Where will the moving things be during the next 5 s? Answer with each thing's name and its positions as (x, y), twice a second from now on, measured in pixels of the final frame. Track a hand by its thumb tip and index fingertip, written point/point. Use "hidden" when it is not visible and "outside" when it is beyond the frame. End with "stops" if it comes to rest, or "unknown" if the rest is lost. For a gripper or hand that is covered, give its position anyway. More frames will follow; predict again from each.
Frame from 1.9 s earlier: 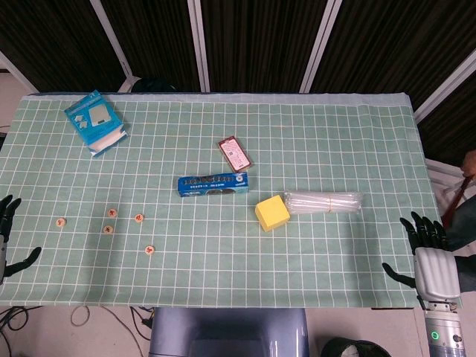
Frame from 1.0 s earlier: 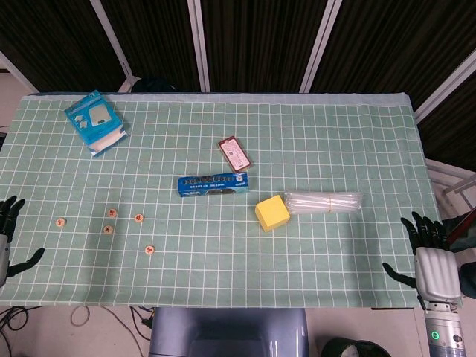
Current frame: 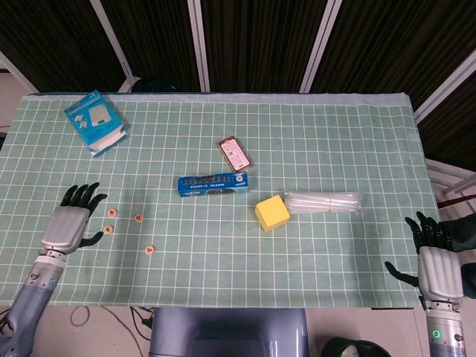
round wooden chess piece: (112, 213) (112, 213) (112, 213) (112, 213) (112, 213) (111, 212) (101, 225) (103, 230) stops
left robot hand: (102, 233)/(106, 196) (106, 223)/(109, 198) (110, 220)/(111, 203) (110, 217)/(111, 204) (112, 219)/(114, 206) (112, 218)/(113, 207) (102, 231)/(104, 219) stops

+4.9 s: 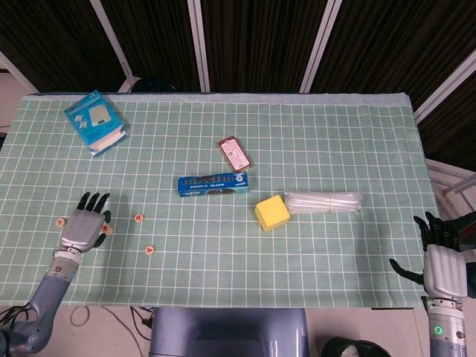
left robot hand: (104, 234)/(107, 222) (101, 235)/(104, 220) (97, 229)/(100, 213) (97, 223)/(99, 208) (99, 222)/(101, 207) (101, 222)/(103, 207) (102, 222)/(105, 208) (101, 221)/(104, 205) (124, 217)/(128, 194) (140, 222)/(144, 200) (140, 223)/(144, 205)

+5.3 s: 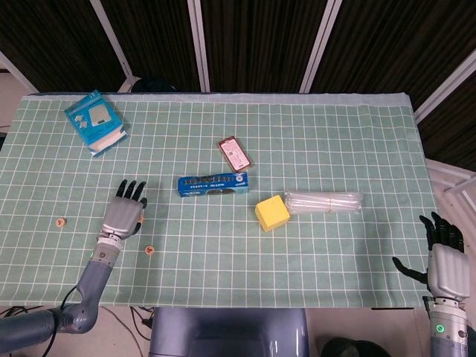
round wooden chess piece: (139, 218) (139, 218) (139, 218) (139, 218) (138, 217) (118, 227) (108, 229) stops
left robot hand: (140, 223)/(144, 208) (139, 224)/(142, 210) (138, 223)/(141, 212) (138, 223)/(141, 212) (138, 222)/(141, 212) (118, 233)/(120, 222) (107, 235)/(110, 224) stops

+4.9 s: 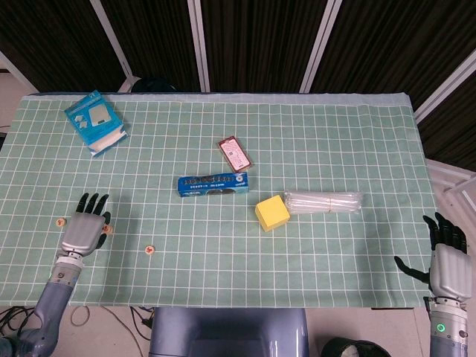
left robot hand: (105, 234)/(106, 223) (106, 234)/(107, 222) (106, 234)/(109, 222) (104, 234)/(107, 222) (108, 234)/(112, 218) (124, 249)/(130, 230) (140, 255)/(147, 237) (146, 256)/(152, 242) stops

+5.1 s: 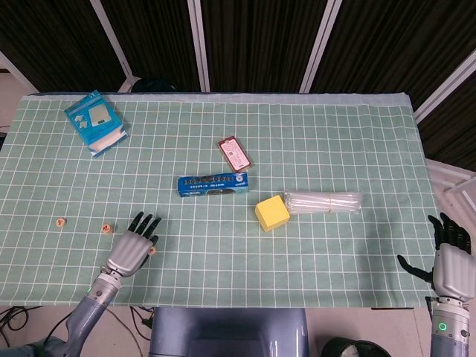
round wooden chess piece: (151, 251) (137, 242) (111, 229) (102, 226) (105, 228) stops
left robot hand: (148, 255)/(153, 245) (134, 248)/(139, 237) (109, 235)/(112, 224) (100, 232)/(102, 221) (104, 233)/(106, 222) (104, 234)/(106, 222) (103, 233)/(106, 222) (103, 233)/(106, 222) (103, 233)/(106, 221) (90, 231)/(93, 213) (69, 228)/(71, 210)

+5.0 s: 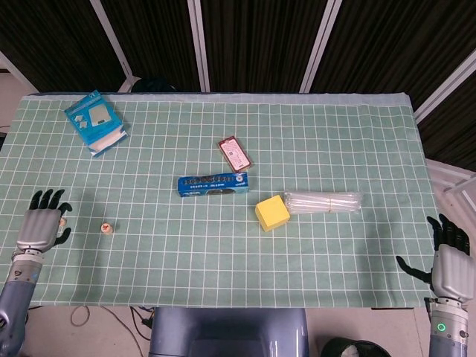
round wooden chess piece: (61, 222) (61, 222) (61, 222) (60, 223) (60, 225) (66, 224) (81, 220) (94, 222) (101, 225) stops
left robot hand: (69, 228)/(71, 210) (63, 230)/(63, 214) (63, 230)/(63, 217) (61, 230)/(61, 219) (61, 231)/(61, 220) (66, 230)/(67, 218) (81, 226)/(83, 215) (93, 228)/(96, 217) (101, 230)/(104, 220) stops

